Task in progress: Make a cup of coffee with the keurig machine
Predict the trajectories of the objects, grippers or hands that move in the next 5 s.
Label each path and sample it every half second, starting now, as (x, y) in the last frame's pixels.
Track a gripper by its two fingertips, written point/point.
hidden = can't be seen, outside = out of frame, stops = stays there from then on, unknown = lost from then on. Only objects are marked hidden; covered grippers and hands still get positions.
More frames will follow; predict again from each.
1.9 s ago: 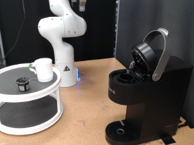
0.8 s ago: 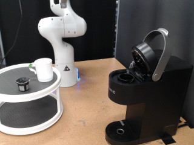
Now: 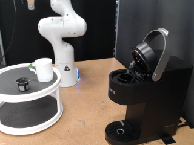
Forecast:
gripper: (44, 8)/(39, 5) (30, 9)/(25, 5) (21, 14)/(17, 11) (17, 24)/(14, 19) (22, 30)/(18, 25) (23, 33)/(19, 27) (25, 37)/(19, 32) (28, 51)/(20, 45) (23, 60)/(16, 53) (25, 67)/(17, 60) (25, 72)/(17, 65)

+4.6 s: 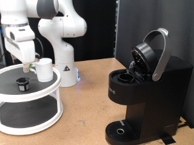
gripper: (25, 68)/(17, 62) (25, 72)/(17, 65) (24, 74)/(16, 66) (23, 77)/(16, 70) (23, 82)/(16, 74) (25, 85)/(17, 77) (24, 83)/(19, 79) (22, 81)/(22, 81) (22, 80)/(22, 80) (25, 81)/(21, 78) (29, 76)/(22, 70)

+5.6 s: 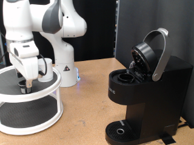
black reusable coffee pod: (25, 87) (25, 87) (25, 87) (27, 77) (32, 65) (41, 56) (57, 48) (66, 45) (91, 41) (109, 38) (112, 43)
gripper: (28, 81)/(21, 73) (28, 88)/(21, 79) (28, 89)/(21, 81) (27, 87)/(23, 82) (30, 73)/(25, 69) (30, 62)/(25, 58) (48, 52)/(43, 50) (63, 42)/(60, 40) (74, 43)/(71, 42) (98, 38)/(94, 37) (111, 37)/(106, 35)

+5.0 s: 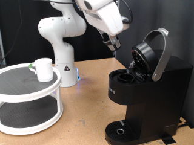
black reusable coffee pod: (112, 43) (113, 49) (117, 55) (122, 59) (124, 62) (125, 66) (125, 70) (124, 74) (125, 77) stops
gripper: (111, 37)/(106, 35) (114, 46)/(107, 42) (115, 51)/(108, 47) (120, 58)/(114, 53) (127, 60)/(119, 55) (127, 63)/(120, 58) (127, 67)/(120, 62) (126, 70)/(120, 65) (125, 77)/(119, 70) (126, 77)/(120, 71) (127, 80)/(117, 70)

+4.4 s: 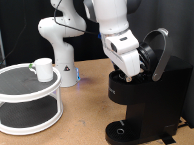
gripper: (126, 77)/(120, 71) (127, 80)/(117, 70) (127, 71)/(117, 62) (124, 64)/(113, 55) (122, 43)/(111, 38) (120, 24)/(109, 21) (122, 22)/(110, 18) (142, 22)/(128, 19) (154, 27)/(139, 23) (162, 27)/(147, 23) (166, 24)/(158, 22)

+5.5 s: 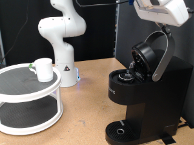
black Keurig lid with silver handle: (152, 55) (152, 55) (152, 54) (152, 54) (151, 54) (150, 54) (146, 55) (142, 57) (139, 61) (137, 64) (135, 67)
gripper: (166, 26)/(165, 26) (167, 32)/(167, 32) (168, 31)/(168, 31) (169, 28)/(169, 28) (168, 30)/(168, 30) (167, 31)/(167, 31) (159, 30)/(159, 30) (150, 30)/(150, 30) (141, 33)/(141, 33) (130, 40)/(130, 40) (120, 50)/(120, 50)

